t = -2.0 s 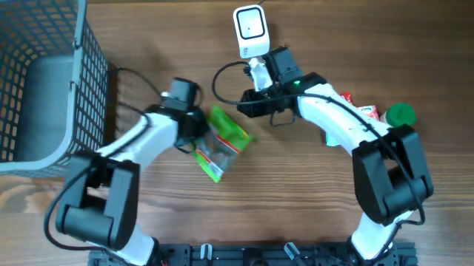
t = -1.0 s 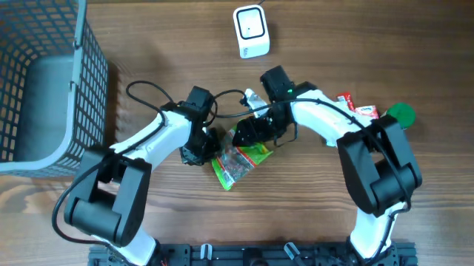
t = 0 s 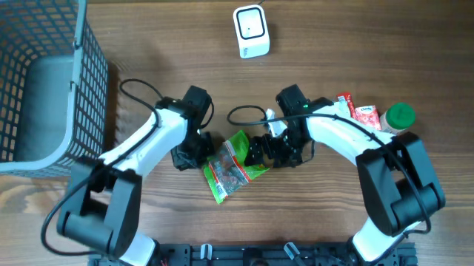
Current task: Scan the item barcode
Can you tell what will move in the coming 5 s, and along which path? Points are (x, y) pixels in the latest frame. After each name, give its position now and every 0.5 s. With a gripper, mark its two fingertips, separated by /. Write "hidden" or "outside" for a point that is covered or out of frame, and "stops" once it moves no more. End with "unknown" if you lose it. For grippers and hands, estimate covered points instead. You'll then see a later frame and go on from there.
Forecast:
green snack bag: (233, 166) (236, 166) (230, 174) (254, 112) hidden hidden hidden hidden hidden (305, 128) (305, 128)
left gripper: (215, 155)/(208, 163) (218, 160)/(212, 168) (217, 158)/(210, 166) (186, 93)/(192, 115) (174, 67)/(184, 95) stops
right gripper: (250, 142)/(247, 164) (244, 140)/(241, 162) (227, 170)/(229, 175) (254, 113)/(257, 119) outside outside outside outside outside (307, 39)/(305, 66) (314, 33)/(311, 61)

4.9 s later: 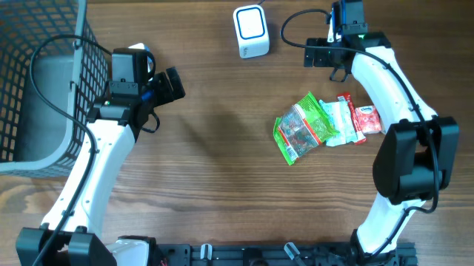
left gripper: (174, 67)/(184, 95) (174, 67)/(184, 95) (174, 67)/(184, 95) (174, 67)/(184, 95) (174, 67)/(185, 95) (175, 68)/(185, 95) (171, 72)/(183, 98) (150, 94)/(171, 110) (129, 115)/(160, 121) (113, 134)/(153, 132) (118, 140)/(164, 139)
right gripper: (307, 39)/(305, 66) (340, 6)/(333, 41) (457, 112)/(467, 115) (385, 124)/(414, 123) (339, 133)/(380, 128) (332, 137)/(376, 130) (326, 140)/(372, 132) stops

